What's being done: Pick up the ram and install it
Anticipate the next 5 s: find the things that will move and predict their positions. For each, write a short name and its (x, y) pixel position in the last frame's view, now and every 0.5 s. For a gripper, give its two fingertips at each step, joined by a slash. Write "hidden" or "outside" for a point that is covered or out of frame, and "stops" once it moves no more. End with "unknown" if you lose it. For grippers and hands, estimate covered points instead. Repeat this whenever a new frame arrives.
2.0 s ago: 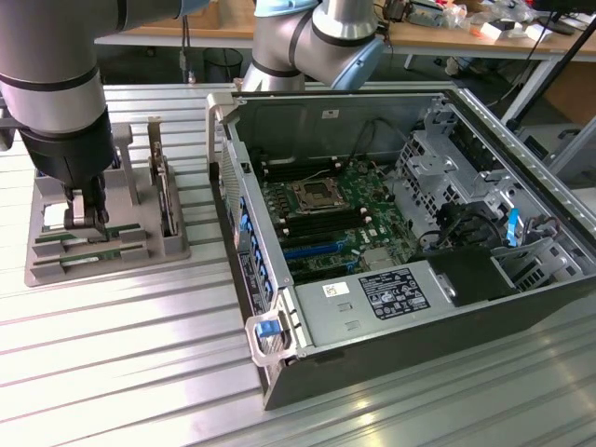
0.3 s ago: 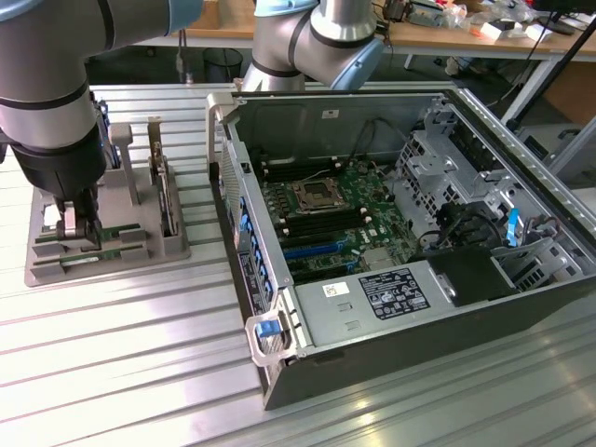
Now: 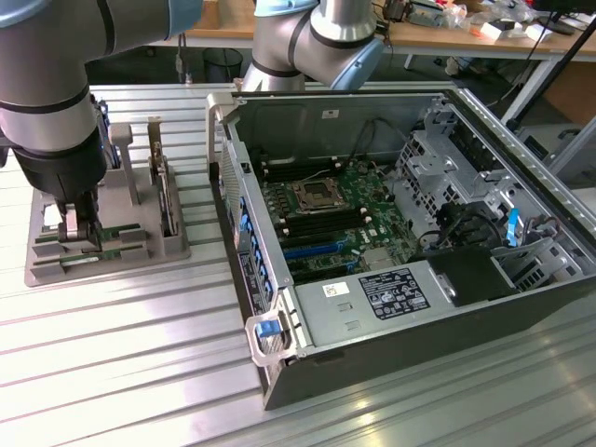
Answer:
gripper: (93, 233)/(93, 249) (94, 235)/(95, 251) (96, 239)/(96, 255) (97, 242)/(98, 258) (97, 243)/(98, 259) (98, 245)/(99, 261) (98, 246)/(99, 261) (99, 253)/(99, 254) stops

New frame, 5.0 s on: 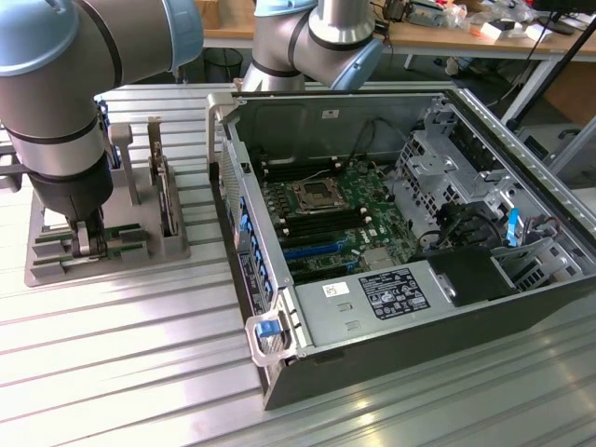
green RAM stick: (88, 257) (88, 256) (87, 254) (87, 252) (86, 251) (85, 250) (85, 248) (84, 246) (83, 244) (82, 242) (81, 240)
gripper: (98, 252)/(99, 254) (98, 252)/(98, 253) (97, 249)/(97, 251) (96, 247)/(97, 249) (96, 246)/(96, 247) (95, 244)/(95, 245) (94, 242)/(94, 243) (93, 240)/(93, 242) (92, 238)/(92, 239) (91, 235)/(91, 236) (90, 232)/(90, 233)

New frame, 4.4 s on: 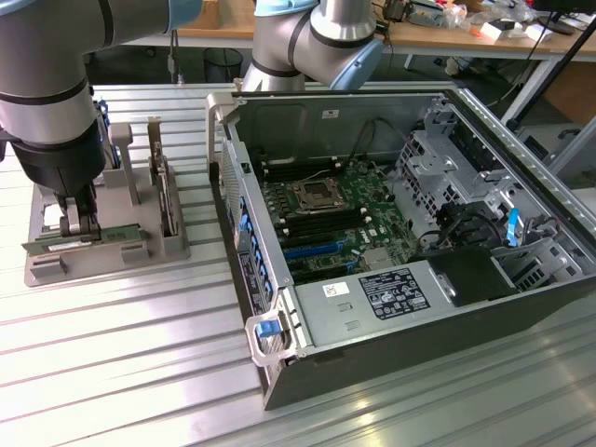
green RAM stick: (82, 242) (81, 240) (80, 238) (79, 236) (78, 234) (78, 233) (77, 232) (77, 231) (76, 230) (74, 227) (73, 225)
gripper: (91, 235)/(91, 237) (90, 233)/(90, 234) (89, 230)/(89, 232) (89, 229)/(89, 230) (88, 227)/(88, 229) (88, 227)/(88, 228) (87, 226)/(88, 227) (87, 225)/(87, 227) (86, 223)/(86, 225) (85, 221)/(85, 222) (85, 219)/(85, 220)

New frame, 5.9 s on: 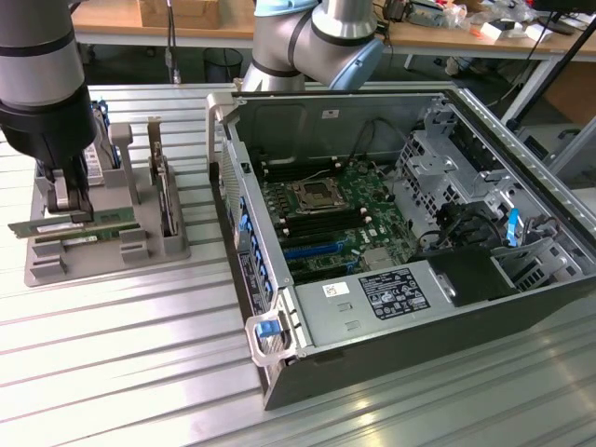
green RAM stick: (72, 223) (71, 220) (69, 218) (68, 215) (67, 213) (66, 211) (65, 208) (64, 205) (62, 203) (61, 200) (59, 197)
gripper: (83, 216)/(83, 218) (83, 214)/(83, 216) (81, 211)/(81, 213) (80, 209)/(80, 210) (79, 207)/(80, 208) (78, 204)/(78, 205) (77, 202)/(77, 203) (76, 199)/(76, 200) (75, 196)/(75, 197) (74, 193)/(74, 195) (72, 189)/(72, 191)

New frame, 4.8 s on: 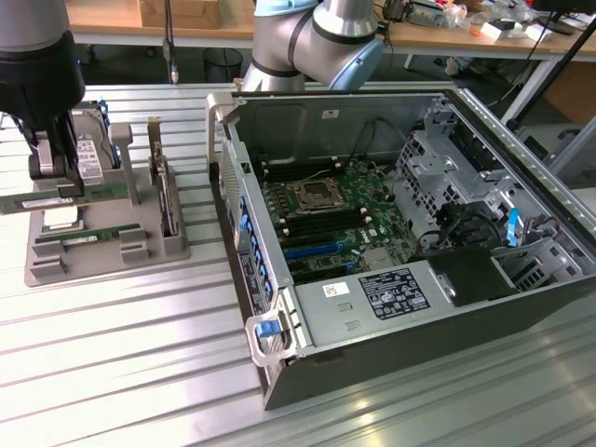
green RAM stick: (60, 198) (58, 194) (57, 191) (55, 187) (54, 185) (53, 182) (52, 179) (51, 177) (50, 174) (49, 171) (47, 168)
gripper: (73, 191)/(73, 192) (71, 187)/(71, 188) (70, 183)/(70, 185) (68, 180)/(68, 181) (67, 177)/(67, 178) (66, 174)/(66, 175) (65, 171)/(65, 173) (64, 169)/(64, 170) (62, 166)/(62, 167) (62, 164)/(62, 166) (61, 161)/(61, 162)

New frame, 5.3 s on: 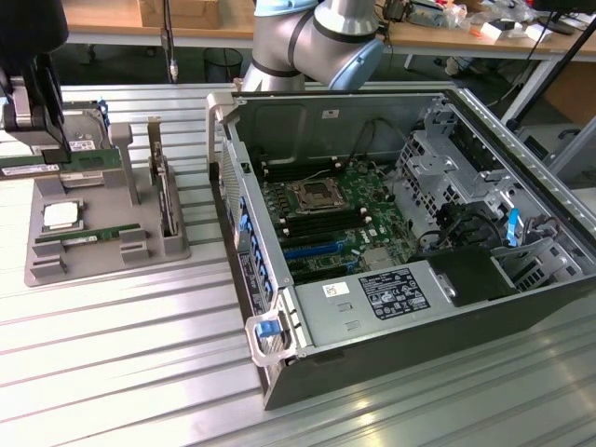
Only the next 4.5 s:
green RAM stick: (47, 166) (46, 163) (45, 162) (44, 159) (43, 156) (42, 154) (41, 152) (40, 150) stops
gripper: (59, 157)/(59, 159) (58, 155)/(58, 157) (57, 153)/(57, 155) (57, 151)/(57, 153) (55, 149)/(55, 150) (54, 146)/(54, 147) (53, 143)/(53, 145) (53, 142)/(53, 143) stops

